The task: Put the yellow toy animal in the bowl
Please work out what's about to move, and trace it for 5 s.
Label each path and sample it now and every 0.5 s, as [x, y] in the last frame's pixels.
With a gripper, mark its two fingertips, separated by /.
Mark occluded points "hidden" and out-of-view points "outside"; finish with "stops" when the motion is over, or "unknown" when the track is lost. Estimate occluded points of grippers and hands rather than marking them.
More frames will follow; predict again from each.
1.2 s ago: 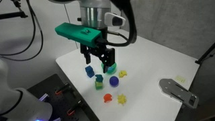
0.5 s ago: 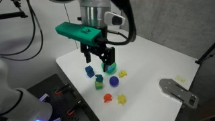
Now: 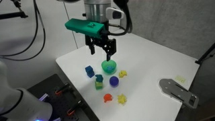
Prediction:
yellow toy animal: [123, 74] [123, 74] [123, 74] [123, 74] [123, 74] [123, 74] [123, 74] [123, 74] [123, 74] [123, 73] [126, 70]
gripper: [108, 61]/[93, 55] [116, 59]/[103, 54] [119, 64]/[109, 59] [123, 66]/[114, 60] [125, 67]/[117, 61] [128, 68]/[121, 63] [128, 73]/[121, 67] [127, 76]/[120, 71] [125, 77]/[119, 72] [124, 76]/[120, 73] [128, 72]/[125, 70]

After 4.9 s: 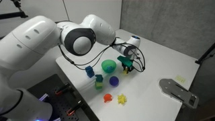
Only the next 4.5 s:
yellow toy animal: [126, 71] [127, 63] [120, 62] [113, 64] [108, 65] [106, 68] stops
gripper: [127, 73]/[124, 71] [130, 64]/[127, 62] [121, 63]/[118, 61] [113, 67]/[109, 65] [109, 67]/[105, 65] [112, 65]/[105, 62] [120, 58]/[111, 55] [124, 53]/[114, 49] [121, 52]/[111, 48] [113, 41]/[102, 37]

